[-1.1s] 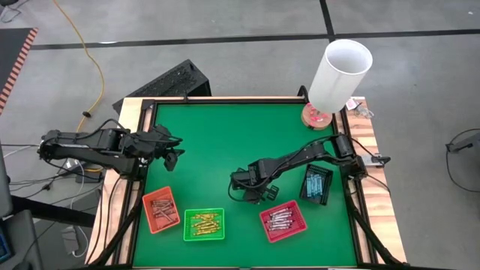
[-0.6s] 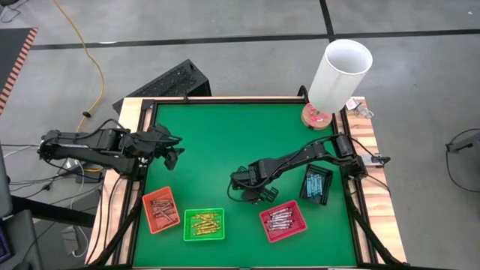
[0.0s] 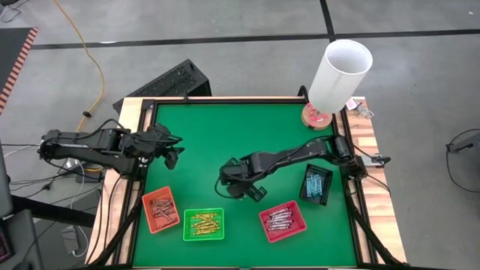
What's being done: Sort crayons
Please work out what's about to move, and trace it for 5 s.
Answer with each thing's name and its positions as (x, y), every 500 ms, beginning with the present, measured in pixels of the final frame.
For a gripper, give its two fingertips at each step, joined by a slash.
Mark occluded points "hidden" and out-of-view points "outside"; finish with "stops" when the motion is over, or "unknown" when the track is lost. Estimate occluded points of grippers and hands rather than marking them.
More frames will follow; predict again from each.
white crayon: hidden hidden (257, 184) (278, 183) (307, 151) (304, 172) (286, 205) (276, 216) (275, 217) stops
robot's left gripper: (179, 142)/(183, 149) (178, 142)/(183, 149) (173, 138)/(177, 144) (169, 135)/(173, 141) (169, 135)/(173, 141) (169, 135)/(173, 141) (169, 135)/(173, 141) (169, 135)/(173, 141) (169, 134)/(173, 141) (169, 134)/(173, 141) (170, 142)/(173, 148)
robot's right gripper: (241, 185)/(241, 185) (241, 183)/(241, 183) (261, 181)/(261, 181) (282, 182)/(282, 182) (312, 147)/(312, 147) (302, 174)/(302, 174) (284, 207)/(284, 207) (276, 220)/(276, 220) (278, 223)/(278, 223) (278, 220)/(278, 216) (262, 217)/(261, 212)

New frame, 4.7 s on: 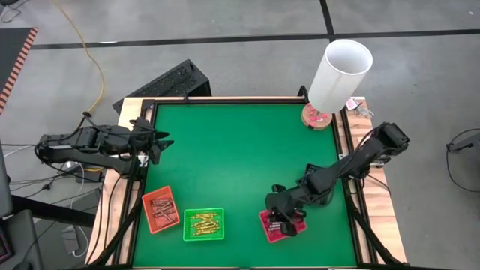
robot's left gripper: (169, 135)/(173, 141) (173, 141)/(175, 147) (165, 142)/(161, 153) (154, 150)/(149, 161) (154, 158)/(148, 168) (173, 166)/(167, 175) (185, 170)/(180, 179) (186, 169)/(182, 178) (184, 179)/(180, 188) stops
robot's right gripper: (270, 223)/(270, 219) (267, 213)/(266, 209) (292, 183)/(289, 178) (313, 165)/(311, 160) (325, 161)/(322, 157) (325, 165)/(322, 160) (313, 173)/(311, 169) (308, 177)/(306, 173) (303, 182)/(302, 178) stops

